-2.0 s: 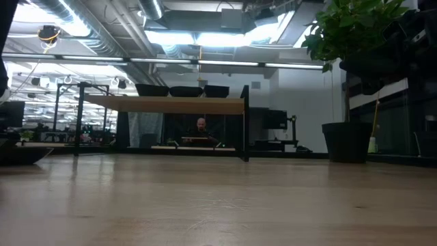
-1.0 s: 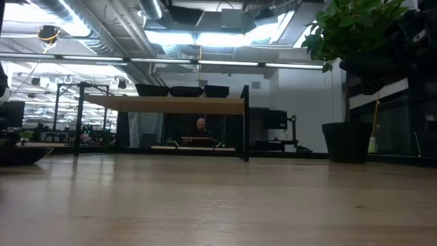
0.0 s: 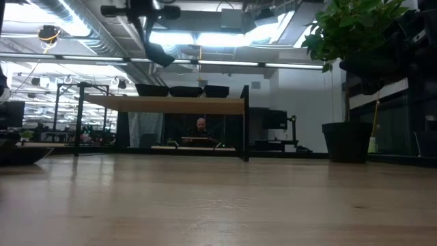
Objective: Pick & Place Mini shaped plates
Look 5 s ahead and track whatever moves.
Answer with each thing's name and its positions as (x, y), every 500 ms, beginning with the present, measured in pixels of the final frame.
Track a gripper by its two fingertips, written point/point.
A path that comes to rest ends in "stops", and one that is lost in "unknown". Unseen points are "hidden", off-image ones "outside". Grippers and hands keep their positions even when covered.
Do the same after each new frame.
black rectangular mini plate: (159, 55) (157, 74) (155, 80) (152, 87) stops
robot's left gripper: (145, 49)/(145, 49) (143, 67)/(143, 67) (144, 69)/(146, 69) (140, 69)/(150, 69) (123, 66)/(142, 68) (128, 60)/(149, 61) (138, 51)/(155, 48) (144, 38)/(150, 37) (131, 44)/(132, 44) (120, 36)/(120, 36) (92, 40)/(92, 41)

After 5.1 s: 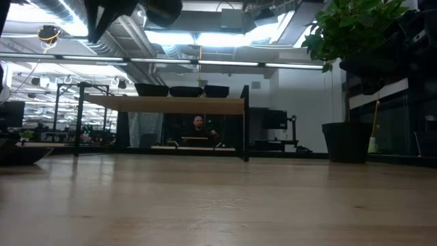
black oval mini plate: (20, 155) (20, 155) (20, 155) (20, 155) (20, 155) (19, 155) (17, 155) (33, 150) (73, 131) (137, 102) (175, 70)
robot's left gripper: (89, 44)/(90, 44) (39, 74)/(44, 77) (38, 95)/(49, 100) (26, 118)/(56, 132) (13, 147)/(53, 164) (26, 154)/(53, 164) (37, 159)/(38, 160) (62, 150)/(62, 150) (103, 130)/(103, 130) (160, 96)/(160, 96) (199, 60)/(199, 60)

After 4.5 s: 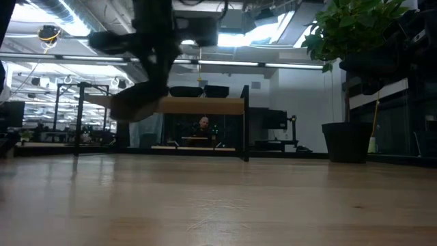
black oval mini plate: (137, 102) (175, 70) (200, 40) (206, 12) (208, 27) (197, 44) (190, 53) (191, 58) (194, 58) (195, 59) (194, 64)
robot's left gripper: (160, 96)/(160, 96) (199, 60)/(199, 60) (217, 26)/(217, 26) (216, 7)/(216, 7) (214, 26)/(214, 26) (201, 43)/(201, 43) (191, 52)/(191, 52) (190, 64)/(190, 64) (207, 50)/(207, 50) (203, 53)/(203, 52) (199, 55)/(199, 55)

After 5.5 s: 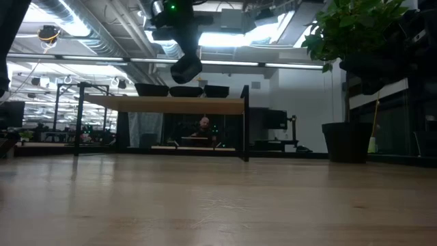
black oval mini plate: (186, 70) (186, 81) (186, 86) (186, 90) stops
robot's left gripper: (191, 62)/(191, 61) (188, 67)/(189, 67) (186, 69)/(193, 66) (185, 67)/(199, 63) (193, 63)/(202, 61) (202, 56)/(202, 56) (199, 53)/(199, 53) (158, 35)/(158, 35) (27, 15)/(32, 17) outside outside/(3, 115)

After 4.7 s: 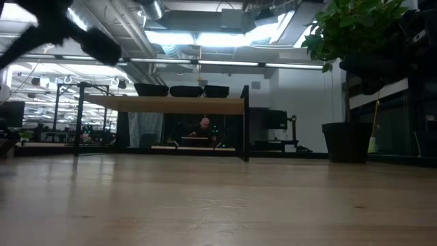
robot's left gripper: outside outside/(12, 128) outside/(17, 134) outside outside outside outside (10, 112)/(11, 112) (21, 120)/(32, 122) (11, 129)/(36, 133) (10, 142)/(35, 145)

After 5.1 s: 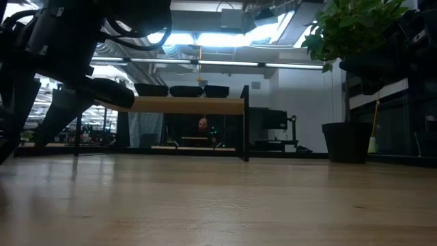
black square mini dish: (1, 143) (1, 143) (3, 147) (83, 140) (164, 124) (184, 117) (216, 93) (224, 82) (216, 61) (203, 43) (181, 41)
black boat-shaped mini plate: (1, 152) (1, 152) (1, 156) (67, 148) (106, 155) (89, 161) stops
robot's left gripper: (9, 143)/(35, 146) (17, 143)/(31, 145) (34, 146)/(34, 146) (122, 125)/(122, 125) (176, 96)/(176, 96) (193, 84)/(193, 83) (223, 67)/(223, 67) (233, 58)/(233, 58) (228, 40)/(228, 40) (207, 19)/(207, 19) (187, 15)/(187, 15)

